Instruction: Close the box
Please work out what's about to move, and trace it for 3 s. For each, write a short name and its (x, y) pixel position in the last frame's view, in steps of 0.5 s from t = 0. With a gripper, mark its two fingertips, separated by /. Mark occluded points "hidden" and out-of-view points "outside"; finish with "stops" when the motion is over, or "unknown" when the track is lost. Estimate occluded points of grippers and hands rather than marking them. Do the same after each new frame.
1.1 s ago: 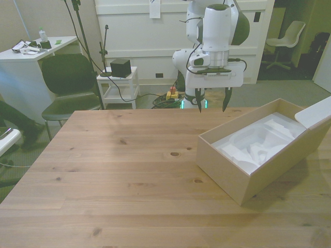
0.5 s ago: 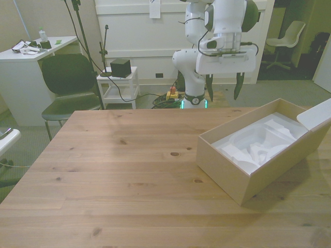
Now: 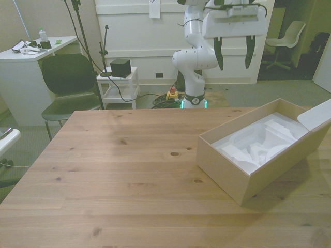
gripper: (221, 72)/(244, 70) (231, 47)/(256, 46) (266, 31)/(293, 30) (303, 44)/(330, 43) outside outside outside

